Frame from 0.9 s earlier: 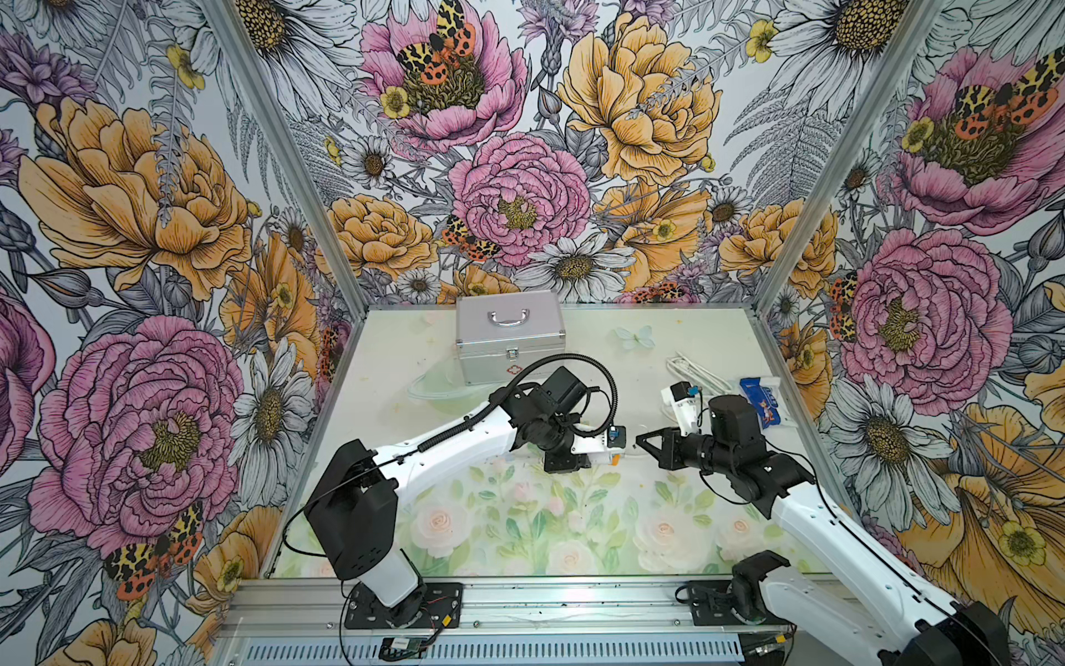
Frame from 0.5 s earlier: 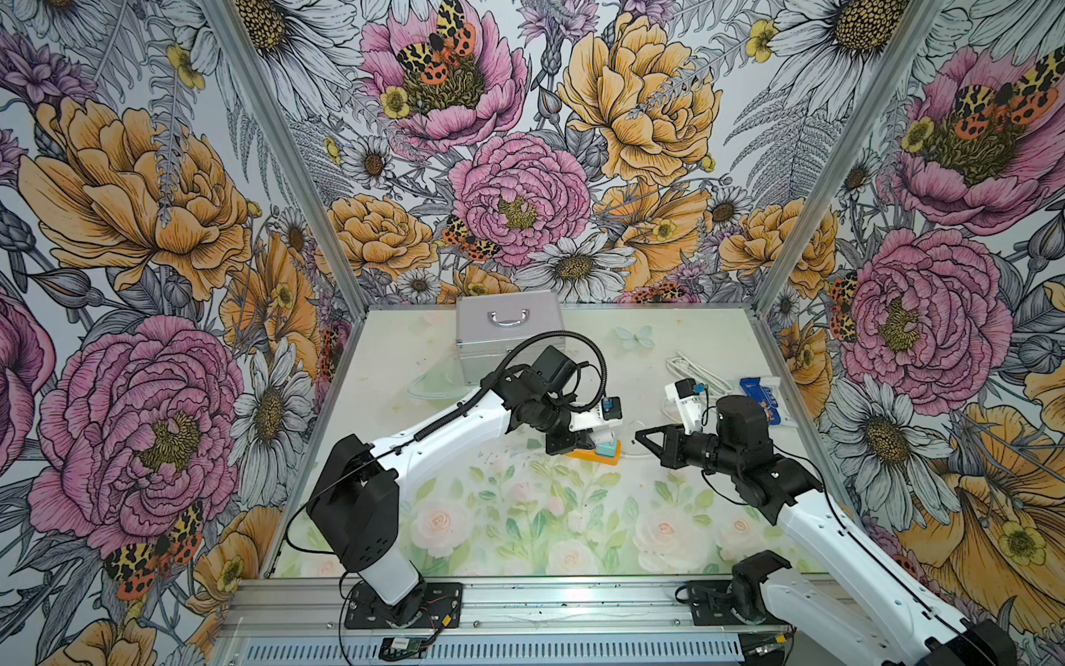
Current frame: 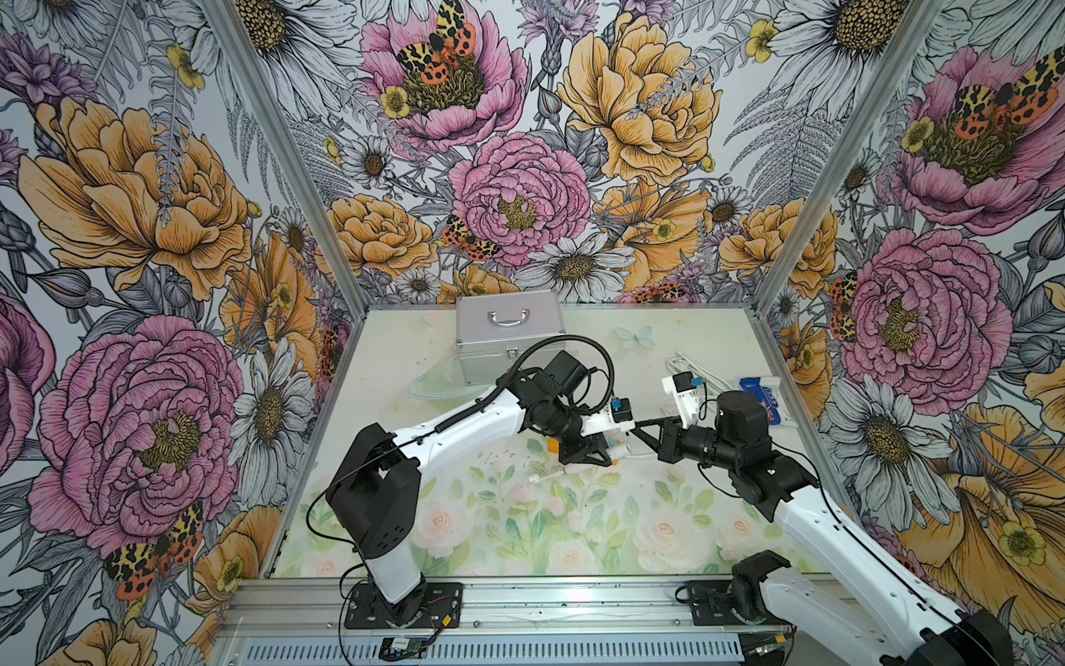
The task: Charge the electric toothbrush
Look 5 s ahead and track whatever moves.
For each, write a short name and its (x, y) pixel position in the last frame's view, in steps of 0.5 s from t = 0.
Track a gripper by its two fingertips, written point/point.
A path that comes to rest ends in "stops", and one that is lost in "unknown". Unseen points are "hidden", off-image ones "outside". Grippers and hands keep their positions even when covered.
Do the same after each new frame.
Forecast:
white electric toothbrush: (579, 465) (579, 463) (580, 461) (580, 456) (578, 456) (575, 458) (571, 458) (564, 459) (561, 471) (562, 485) (562, 485)
left gripper: (611, 463)/(604, 453) (610, 461)/(603, 451) (610, 457)/(603, 447) (609, 453)/(603, 443) (606, 450)/(599, 440) (601, 450)/(595, 440) (596, 450)/(591, 441) (593, 454)/(589, 445) (587, 473)/(585, 460) (582, 492)/(582, 475) (576, 483)/(576, 468)
right gripper: (631, 426)/(632, 431) (629, 426)/(630, 431) (627, 426)/(629, 431) (626, 424)/(627, 429) (622, 420)/(624, 425) (615, 418)/(616, 423) (616, 415)/(607, 425) (642, 410)/(618, 422) (657, 403)/(639, 413) (657, 397)/(656, 403) (665, 389)/(662, 394)

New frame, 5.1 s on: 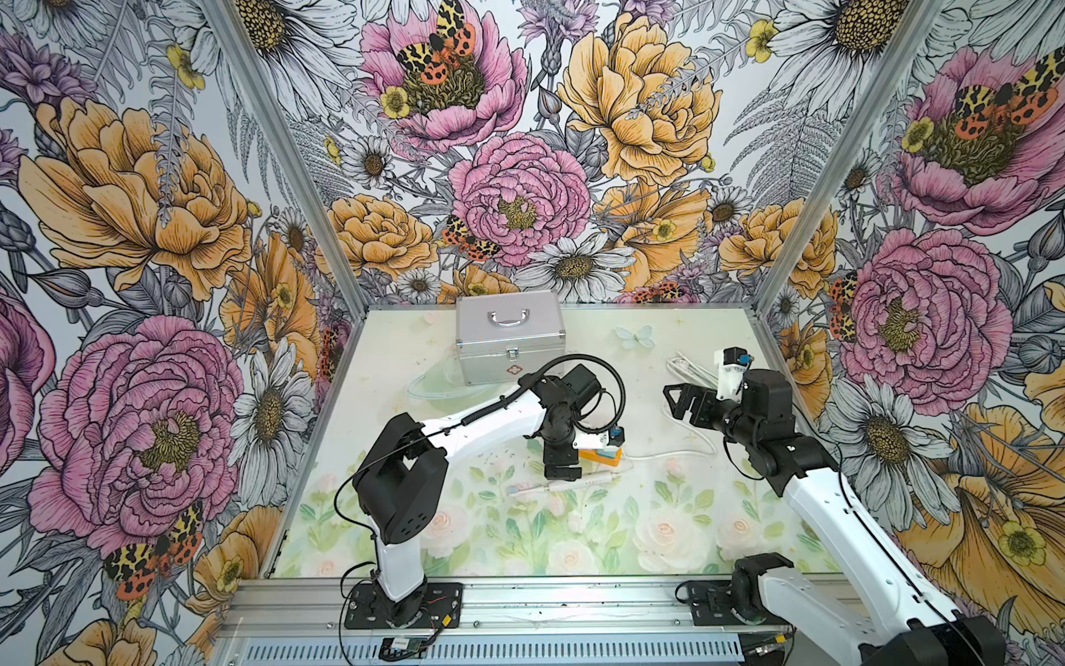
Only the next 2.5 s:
left gripper: (574, 480)/(574, 465) (544, 414)/(531, 400) (493, 383)/(471, 380) (461, 395)/(446, 396) (448, 383)/(433, 390) (444, 383)/(429, 390)
right gripper: (666, 386)/(662, 391) (679, 395)/(675, 410) (692, 391)/(686, 411) stops

